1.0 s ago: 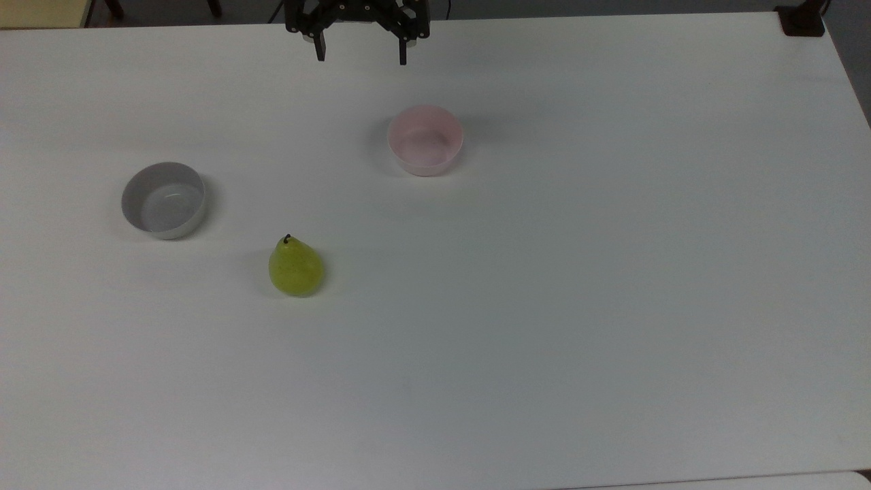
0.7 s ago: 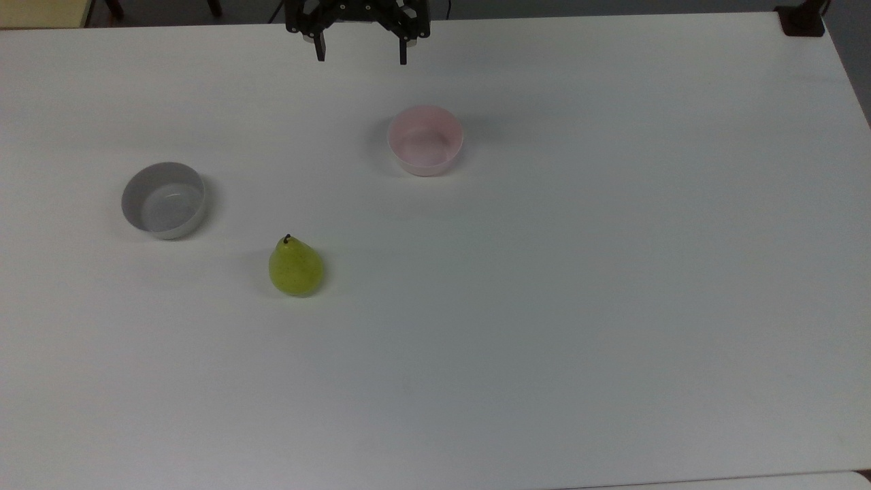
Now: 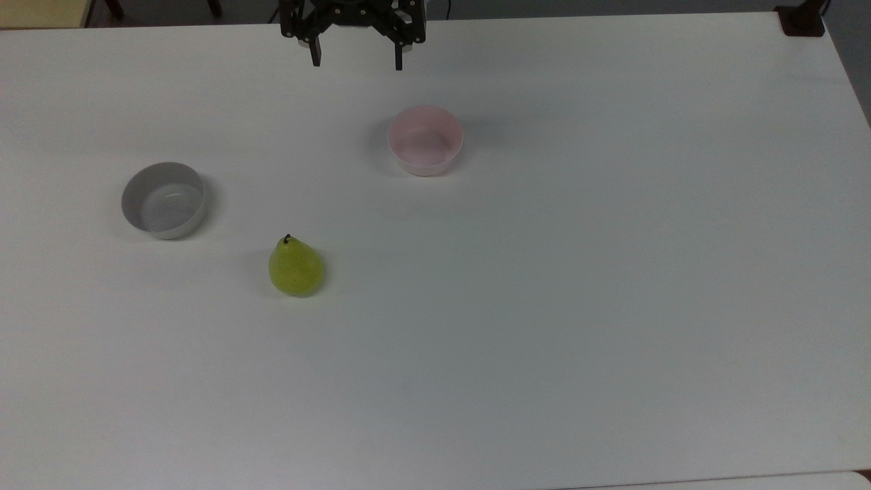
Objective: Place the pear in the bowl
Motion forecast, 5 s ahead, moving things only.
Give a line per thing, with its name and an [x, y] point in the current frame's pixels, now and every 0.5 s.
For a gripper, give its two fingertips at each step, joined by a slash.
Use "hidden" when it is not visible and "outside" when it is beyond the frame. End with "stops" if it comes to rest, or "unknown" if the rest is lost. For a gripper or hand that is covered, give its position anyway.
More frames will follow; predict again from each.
green pear: [295, 268] [295, 268] [295, 268] [295, 268] [295, 268] [293, 269] [291, 270] [291, 259] [342, 218] [409, 151] [423, 126]
gripper: [321, 60]/[395, 64] [298, 119]/[371, 118] [265, 208]/[334, 209] [258, 250]/[324, 250] [252, 252]/[316, 253] [261, 260]/[318, 260] [266, 261]/[313, 261] [263, 256]/[311, 257] [314, 214]/[361, 211] [391, 145]/[433, 135] [403, 122]/[443, 112]

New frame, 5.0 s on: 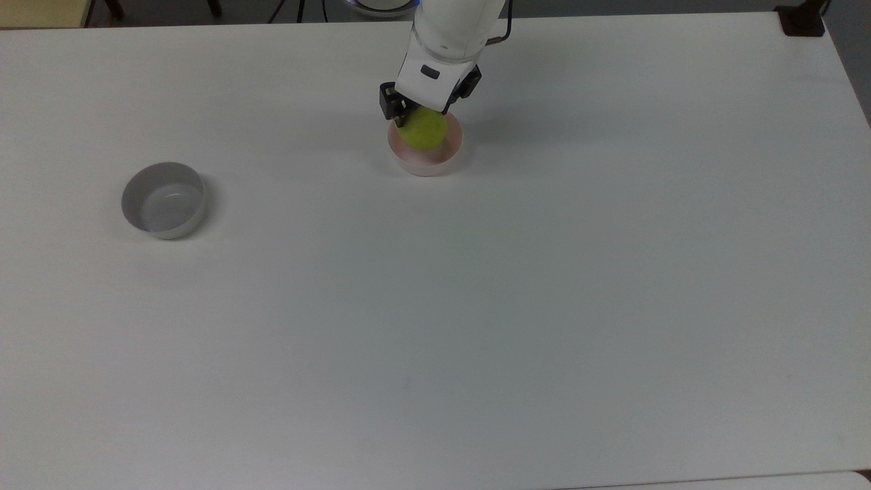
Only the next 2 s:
gripper: [403, 122]/[443, 112] [401, 124]/[443, 113] [395, 124]/[449, 111] [338, 109]/[408, 107] [321, 99]/[395, 102]

